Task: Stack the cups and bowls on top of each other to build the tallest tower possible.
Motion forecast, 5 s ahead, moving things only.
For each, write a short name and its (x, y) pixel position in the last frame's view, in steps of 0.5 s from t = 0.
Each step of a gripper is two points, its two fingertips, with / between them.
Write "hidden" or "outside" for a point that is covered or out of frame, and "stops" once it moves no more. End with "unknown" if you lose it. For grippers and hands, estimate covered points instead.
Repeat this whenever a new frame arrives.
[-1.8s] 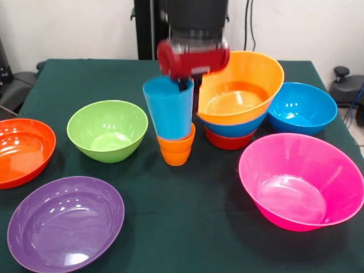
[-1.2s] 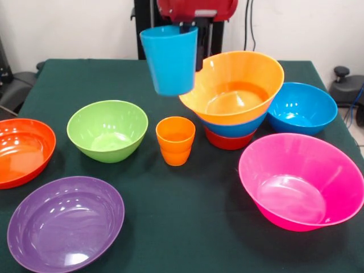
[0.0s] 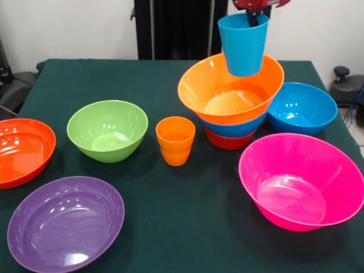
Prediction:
blue plastic cup: (243, 44) (253, 46) (246, 54) (245, 59) (243, 58) (238, 62) (254, 64) (265, 61) (245, 59) (221, 53) (226, 52)
large orange bowl: (231, 88) (231, 88) (231, 88) (231, 88) (231, 88) (231, 88) (238, 87) (240, 80) (238, 89) stops
blue bowl: (231, 113) (231, 113) (231, 113) (231, 113) (231, 113) (231, 113) (233, 110) (234, 102) (232, 111) stops
gripper: (261, 52)/(261, 52) (266, 53)/(266, 53) (258, 60)/(258, 60) (259, 68)/(259, 68) (257, 64)/(257, 64) (251, 68)/(251, 68) (262, 70)/(262, 70) (277, 66)/(277, 66) (257, 65)/(257, 65) (234, 60)/(234, 60) (246, 60)/(246, 60)

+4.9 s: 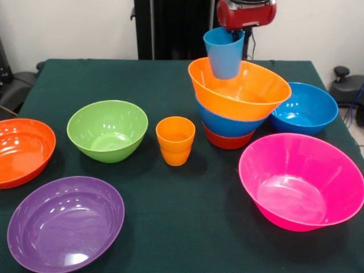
blue plastic cup: (224, 52) (232, 53) (237, 53) (230, 57) (226, 71) (226, 80) (222, 81) (210, 75) (208, 73) (222, 74) (230, 76)
gripper: (242, 60)/(242, 60) (251, 60)/(251, 60) (254, 60)/(254, 60) (246, 64)/(246, 64) (238, 76)/(238, 76) (240, 84)/(240, 84) (240, 87)/(240, 87) (226, 81)/(226, 81) (226, 80)/(226, 80) (240, 81)/(240, 81) (249, 82)/(249, 82)

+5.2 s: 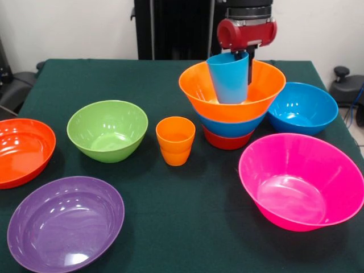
blue plastic cup: (229, 78) (225, 84) (226, 87) (225, 90) (224, 90) (229, 90) stops
gripper: (247, 84)/(247, 84) (243, 90)/(243, 90) (247, 89)/(232, 93) (242, 82)/(225, 86) (240, 70)/(221, 73) (250, 54)/(230, 56) (255, 44)/(234, 47) (216, 39)/(192, 43) (159, 40)/(135, 48) (181, 64)/(162, 74) (202, 77)/(187, 88)

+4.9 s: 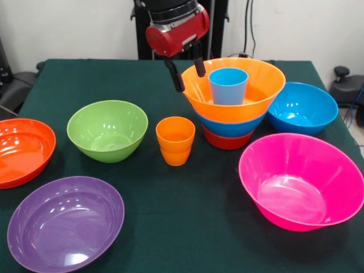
gripper: (201, 75)/(186, 86) (196, 74)/(182, 86) (187, 68)/(173, 79) (165, 55)/(148, 66) (116, 69)/(98, 80) (107, 100)/(92, 112) (113, 109)/(101, 123) (107, 106)/(95, 120) (100, 102)/(88, 115) (97, 97)/(85, 109) (102, 92)/(92, 104)

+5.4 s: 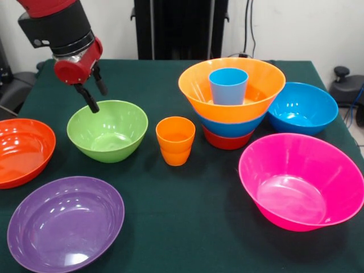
gripper: (107, 95)/(100, 107) (112, 105)/(106, 117) (122, 109)/(117, 121) (117, 108)/(112, 120) (111, 102)/(106, 113) (115, 96)/(111, 107) (118, 93)/(114, 104) (117, 99)/(114, 109) (126, 106)/(122, 116) (132, 107)/(129, 117) (135, 109)/(132, 119)

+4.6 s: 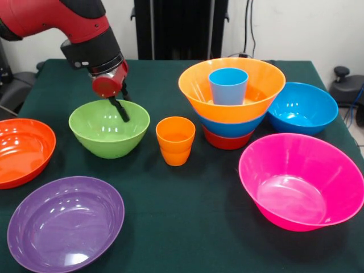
green bowl: (109, 129) (112, 127) (117, 130) (99, 133) (81, 127) (60, 89) (73, 38) (150, 19) (219, 11) (231, 18) (219, 30)
gripper: (133, 108)/(130, 117) (136, 110)/(132, 120) (130, 119)/(129, 121) (119, 119)/(119, 119) (105, 111)/(105, 111) (93, 73)/(93, 73) (107, 29)/(107, 29) (183, 7)/(183, 7) outside (261, 7)/(261, 7) (250, 25)/(250, 25)

